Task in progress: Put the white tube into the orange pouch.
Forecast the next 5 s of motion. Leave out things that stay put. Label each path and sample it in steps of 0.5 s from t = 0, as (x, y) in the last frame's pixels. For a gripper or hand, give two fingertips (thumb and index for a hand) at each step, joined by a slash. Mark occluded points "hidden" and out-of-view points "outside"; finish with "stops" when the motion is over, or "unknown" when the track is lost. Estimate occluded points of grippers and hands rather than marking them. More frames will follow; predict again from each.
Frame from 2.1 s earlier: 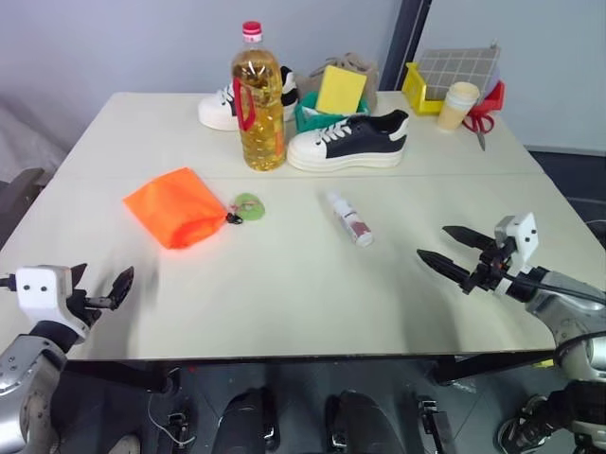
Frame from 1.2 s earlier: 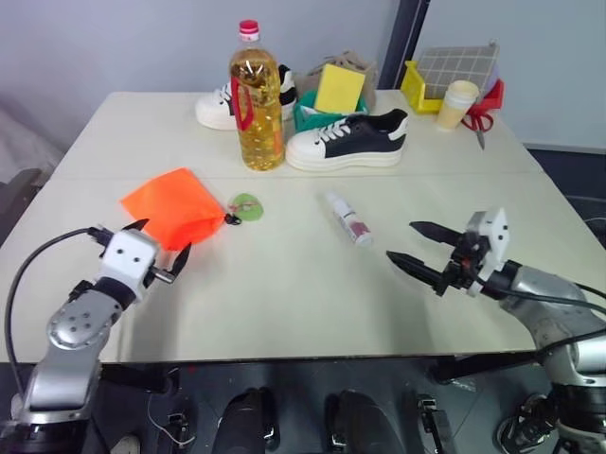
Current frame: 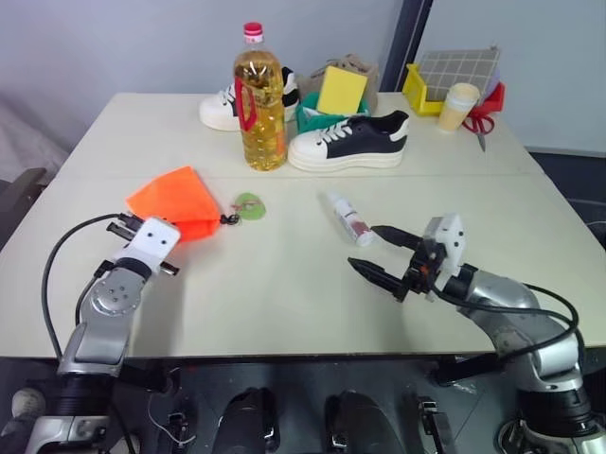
white tube: (350, 219) (350, 219) (333, 224) (310, 230) (262, 254) (256, 247) hidden hidden hidden hidden hidden
orange drawstring pouch: (177, 205) (184, 209) (189, 211) (194, 213) (202, 217) (216, 229) (223, 243) (220, 250) (219, 258) (216, 261) (213, 262)
green plush charm: (248, 206) (248, 206) (248, 207) (247, 207) (249, 207) (250, 211) (250, 214) (250, 216) (251, 217) (248, 219) (244, 219)
left gripper: (168, 227)/(177, 233) (192, 222)/(200, 223) (204, 222)/(212, 223) (209, 224)/(218, 224) (216, 222)/(226, 225) (237, 235)/(246, 238) (257, 256)/(265, 259) (247, 268)/(257, 271) (233, 283)/(250, 295) (229, 287)/(254, 315) (227, 280)/(253, 307)
right gripper: (347, 258)/(370, 228) (352, 231)/(366, 226) (334, 238)/(349, 231) (318, 247)/(330, 234) (272, 271)/(285, 254) (261, 262)/(273, 246) (245, 258)/(255, 240) (247, 267)/(260, 242) (272, 269)/(291, 235) (274, 244)/(293, 218) (242, 223)/(259, 209)
human hand: outside (598, 193)/(590, 194) outside outside outside outside (603, 205)/(597, 207) outside outside outside (602, 213)/(595, 215)

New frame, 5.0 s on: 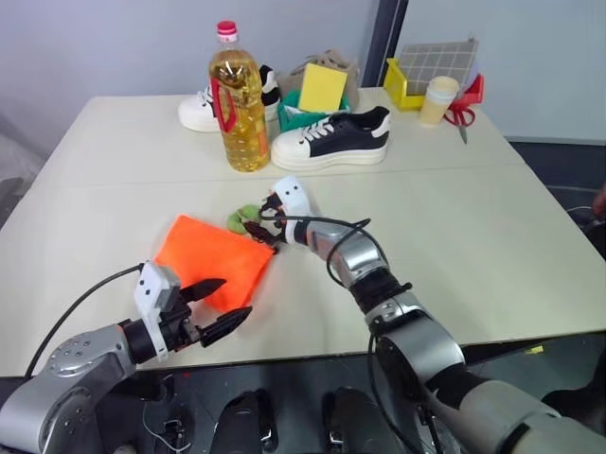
green plush charm: (244, 219) (258, 217) (318, 222) (344, 246) (344, 247) (344, 248) (345, 234) (337, 209) (322, 200) (312, 195) (303, 189)
left gripper: (227, 280)/(253, 307) (226, 275)/(253, 300) (232, 267)/(259, 290) (241, 262)/(267, 288) (245, 268)/(269, 299) (248, 274)/(271, 309) (246, 274)/(270, 310) (249, 249)/(273, 285) (261, 220)/(284, 257) (266, 222)/(292, 257) (271, 225)/(300, 257)
right gripper: (242, 223)/(259, 209) (265, 227)/(267, 219) (325, 229)/(328, 226) (351, 254)/(355, 251) (344, 259)/(355, 250) (337, 263)/(354, 250) (334, 247)/(345, 237) (326, 223)/(334, 217) (311, 215)/(319, 209) (302, 210)/(311, 204) (293, 205)/(302, 200)
human hand: (602, 213)/(595, 215) outside outside (602, 215)/(596, 218) (603, 221)/(596, 224) (604, 227)/(597, 230) (601, 229)/(595, 232) (601, 229)/(594, 232) (602, 230)/(595, 233) stops

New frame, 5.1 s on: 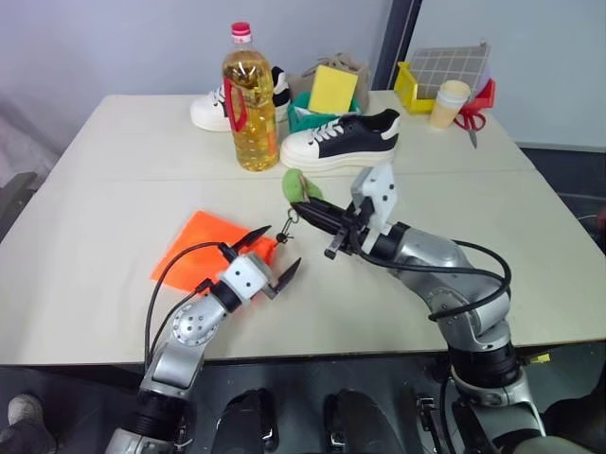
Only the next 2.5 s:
green plush charm: (301, 188) (299, 191) (298, 191) (312, 184) (333, 184) (314, 216)
left gripper: (272, 225)/(301, 257) (279, 224)/(298, 244) (280, 226)/(297, 242) (277, 237)/(287, 247) (269, 253)/(275, 262) (233, 254)/(250, 272)
right gripper: (291, 204)/(300, 199) (288, 206)/(298, 200) (288, 206)/(297, 201) (301, 198)/(311, 193) (321, 197)/(331, 191) (337, 230)/(356, 215)

